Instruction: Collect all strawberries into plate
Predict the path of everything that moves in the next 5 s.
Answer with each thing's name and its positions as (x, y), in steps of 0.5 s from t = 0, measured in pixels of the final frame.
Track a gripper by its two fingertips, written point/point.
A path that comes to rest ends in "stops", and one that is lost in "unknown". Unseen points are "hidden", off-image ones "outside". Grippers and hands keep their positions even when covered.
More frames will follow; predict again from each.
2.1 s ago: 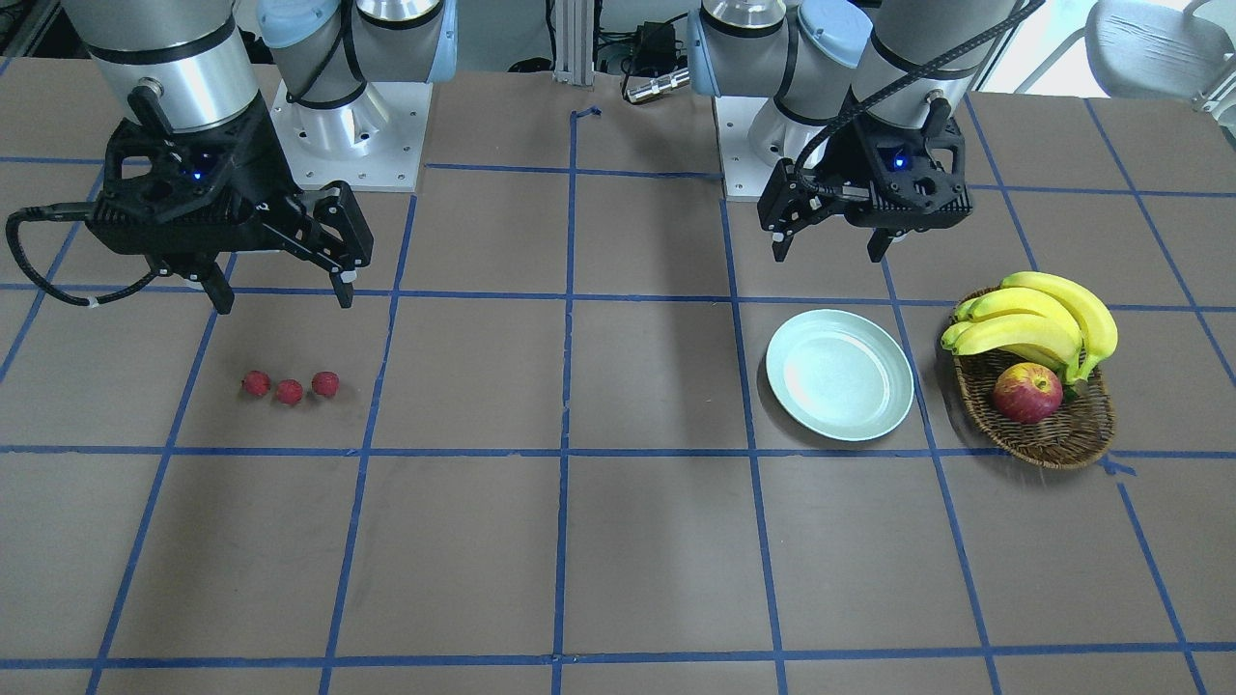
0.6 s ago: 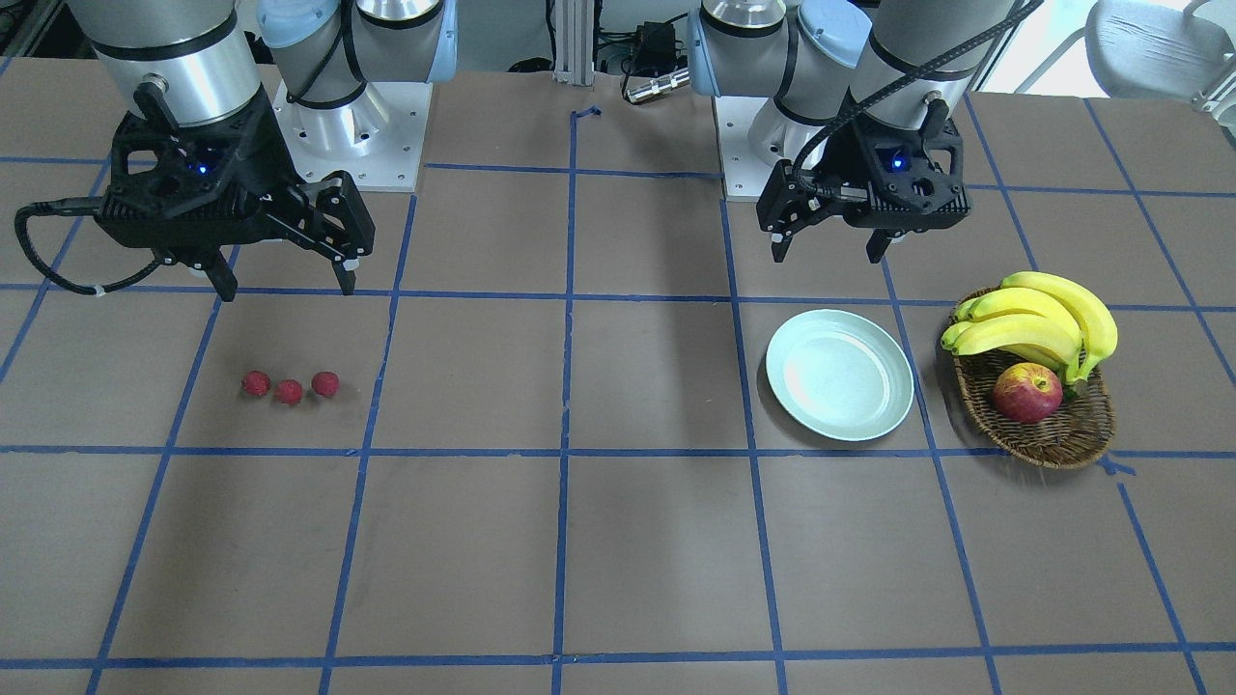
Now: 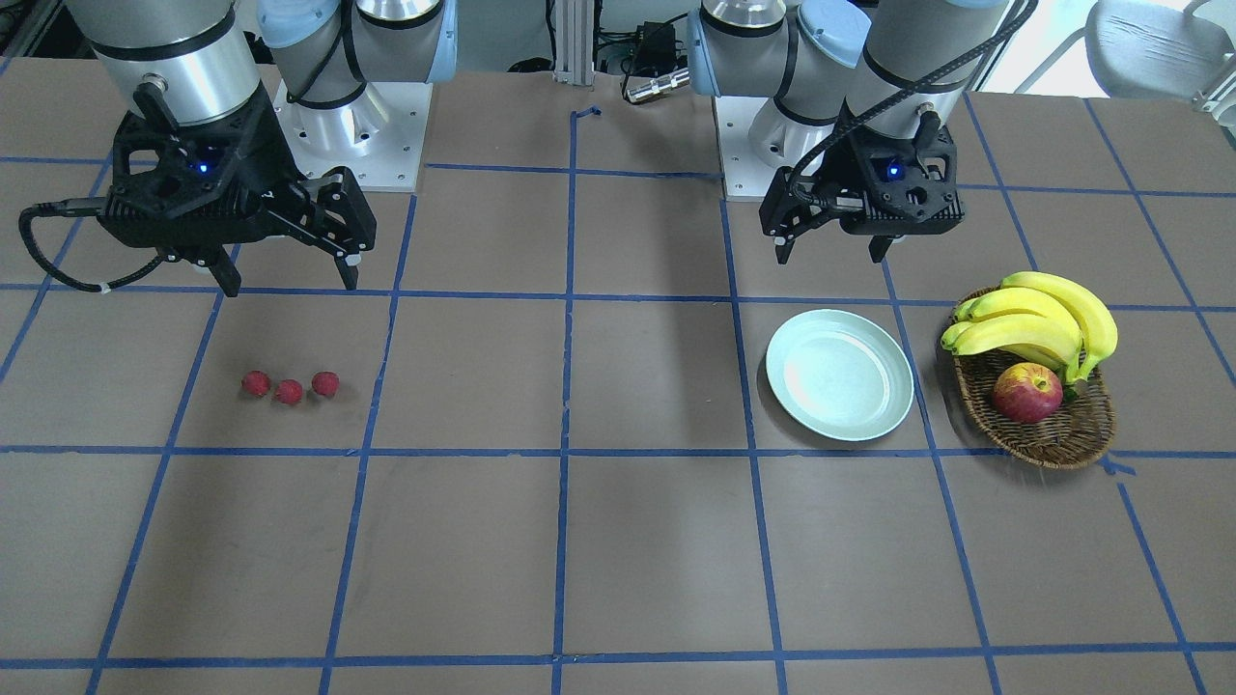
robot's right gripper: (350, 283)/(242, 290) (355, 276)/(250, 286) (364, 255)/(268, 289) (355, 259)/(284, 311) (323, 283)/(261, 335) (282, 308)/(211, 351) (267, 333)/(190, 358) (284, 338)/(216, 375) (323, 340)/(275, 394) (319, 355)/(293, 415) (318, 364)/(306, 423)

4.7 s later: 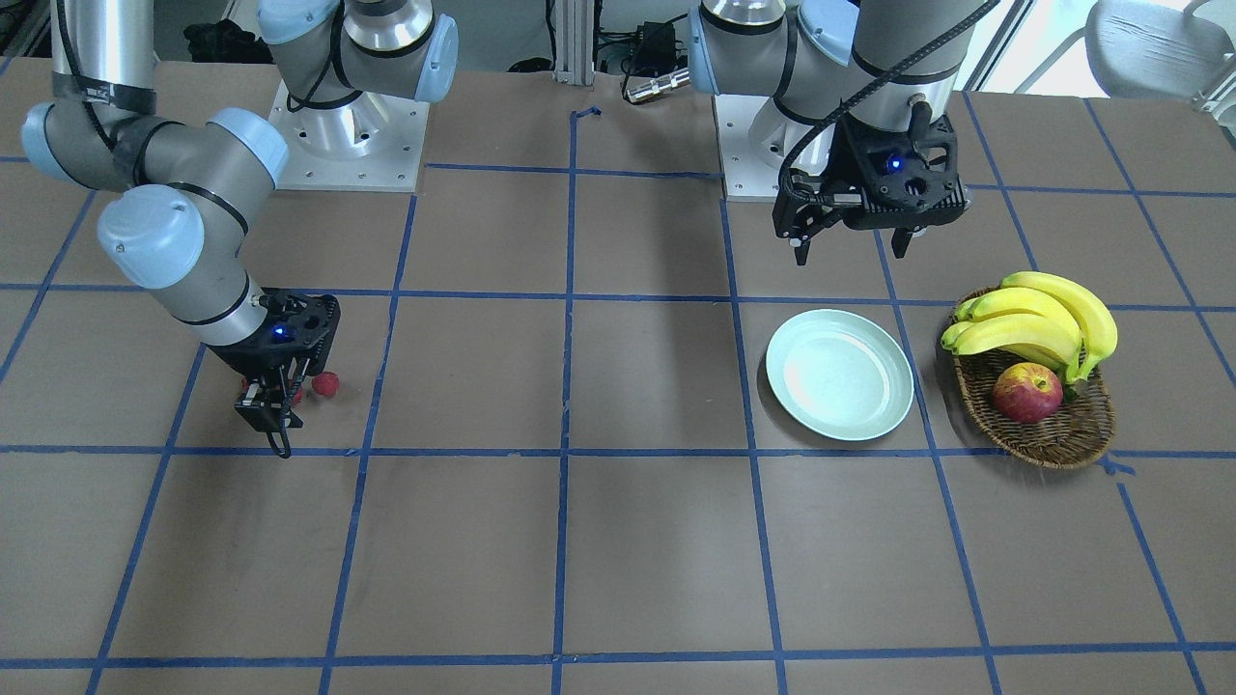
red strawberry: (324, 384) (324, 384) (324, 384) (333, 388) (351, 394) (368, 401) hidden hidden hidden hidden hidden
robot's left gripper: (891, 253)/(803, 261) (888, 253)/(800, 260) (888, 253)/(799, 260) (857, 251)/(770, 252) (834, 245)/(749, 244) (851, 247)/(764, 243) (856, 248)/(769, 243) stops
robot's right gripper: (317, 363)/(298, 423) (323, 364)/(316, 421) (324, 367)/(319, 420) (328, 379)/(326, 405) (324, 384)/(322, 405) (367, 397)/(365, 419) (481, 400)/(481, 422) (595, 409)/(595, 430) (630, 401)/(630, 421) (630, 396)/(630, 417) (629, 389)/(628, 422)

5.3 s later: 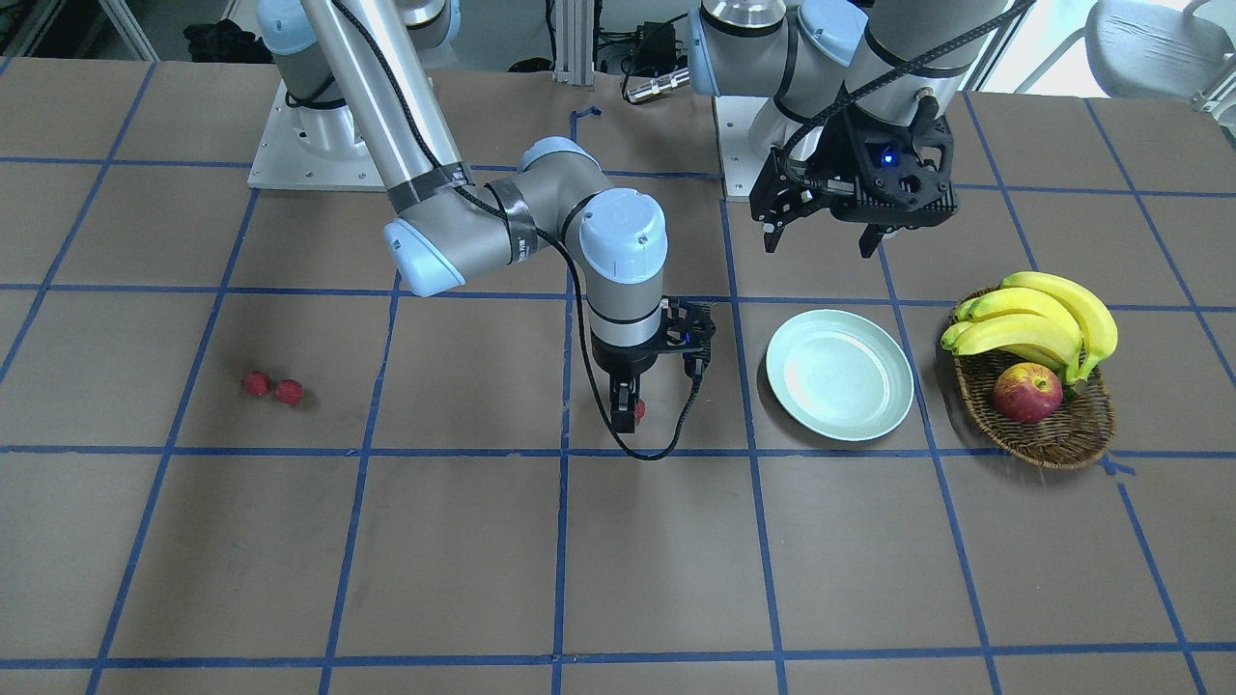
red strawberry: (288, 392) hidden hidden hidden hidden hidden (288, 392) (288, 392) (289, 393) (293, 400) (344, 403)
robot's right gripper: (628, 380)/(625, 426) (581, 386)/(565, 442) (455, 398)/(425, 460) (335, 410)/(311, 476) (294, 392)/(275, 455) (301, 381)/(285, 441) (301, 371)/(286, 431) (301, 369)/(287, 423) (296, 379)/(288, 412) (292, 391)/(286, 413) (344, 404)/(335, 426)

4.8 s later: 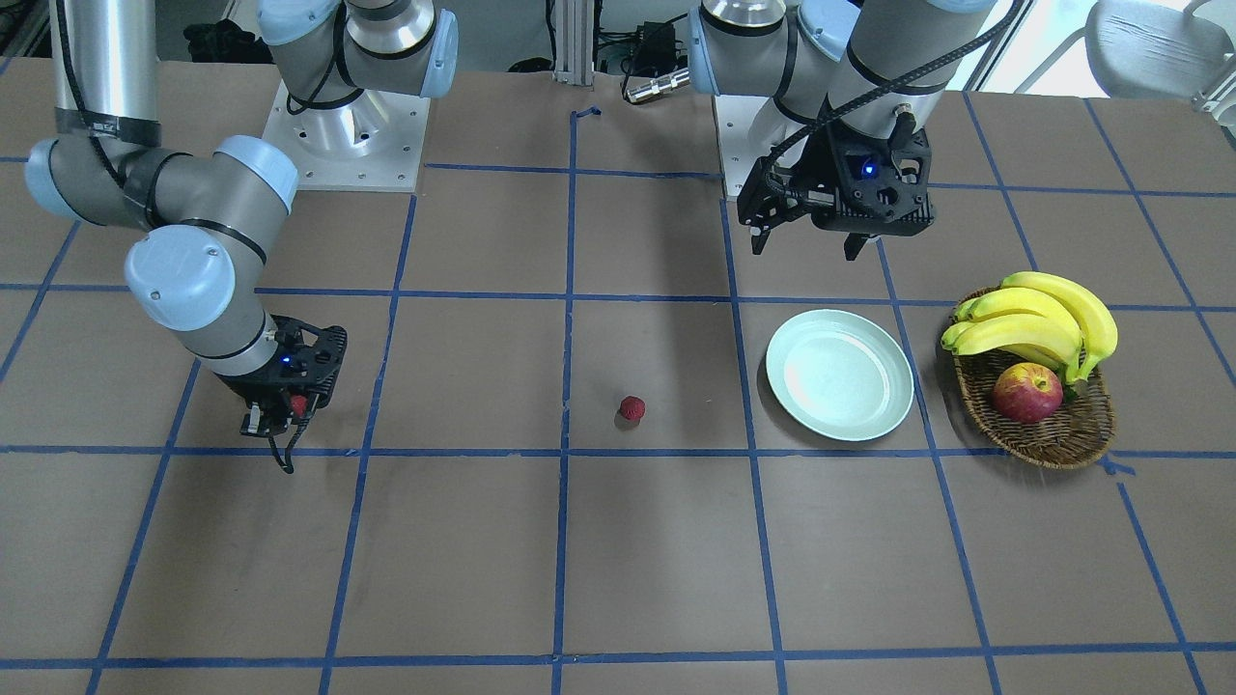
red strawberry: (296, 404) (392, 402) (486, 394) (574, 371) (622, 364) (650, 367) (673, 370) (669, 378) stops
robot's right gripper: (304, 397)/(296, 419) (395, 407)/(385, 428) (499, 386)/(485, 404) (592, 364)/(575, 378) (647, 352)/(630, 364) (679, 360)/(662, 372) (684, 361)/(667, 373) (685, 358)/(662, 374) (693, 351)/(655, 377) (702, 345)/(662, 374) (690, 334)/(643, 368)

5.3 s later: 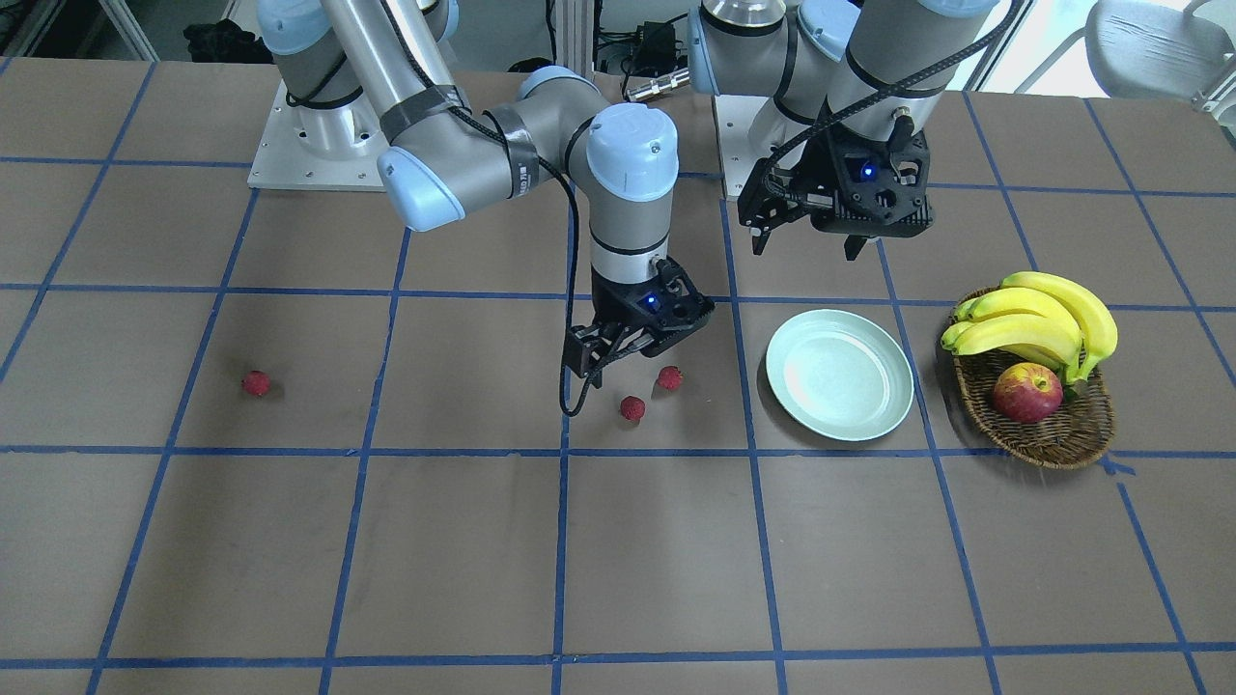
robot's right gripper: (650, 347)/(597, 381) (510, 387)/(440, 415) (368, 398)/(291, 416) (292, 388)/(220, 403) (305, 373)/(239, 388) (299, 377)/(238, 392) (289, 378)/(240, 391) (275, 380)/(248, 387) (271, 385)/(246, 390) (392, 386)/(368, 389) (539, 360)/(515, 364)

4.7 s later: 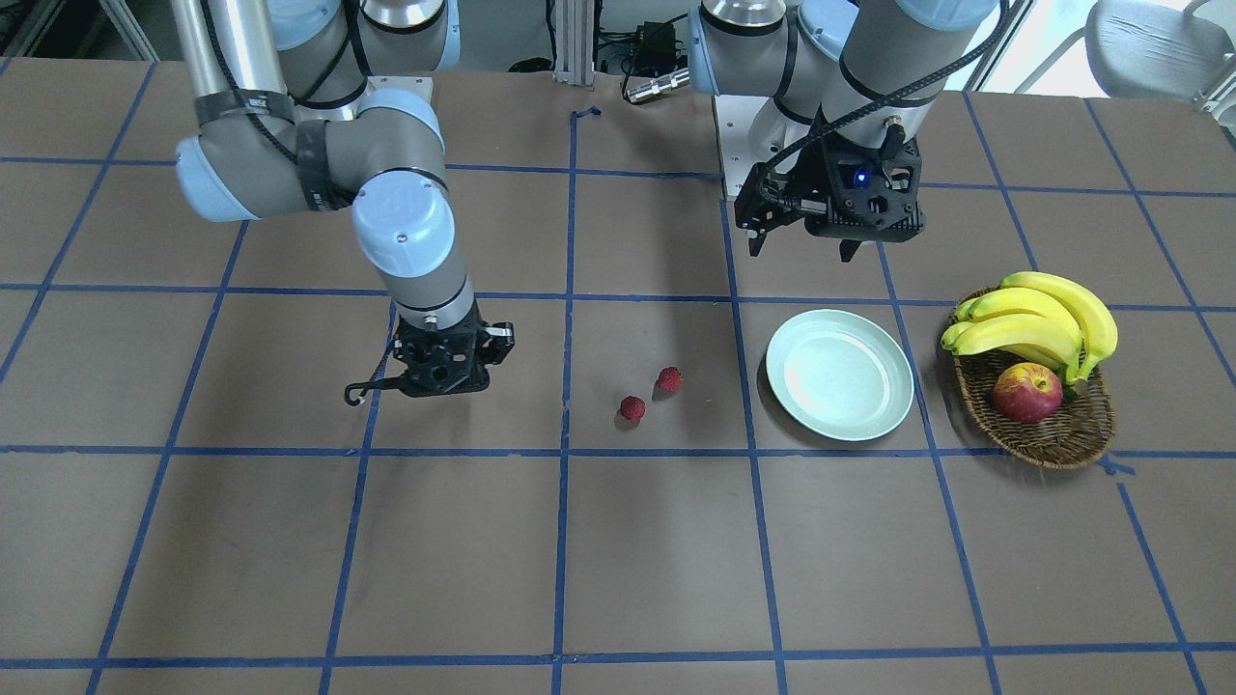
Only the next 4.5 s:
robot's left gripper: (838, 256)/(756, 252) (839, 256)/(756, 251) (839, 256)/(756, 252) (839, 257)/(755, 253) (838, 258)/(755, 253) (835, 258)/(753, 254) (820, 276)/(741, 274) (791, 335)/(720, 338) (761, 359)/(696, 366) (720, 376)/(663, 386)
robot's right gripper: (472, 374)/(448, 376) (586, 356)/(564, 361) (616, 370)/(594, 376) (625, 368)/(601, 376) (638, 355)/(575, 373) (544, 344)/(468, 363) (426, 327)/(337, 340) (382, 252)/(278, 262) (355, 230)/(245, 236) (280, 277)/(167, 276)

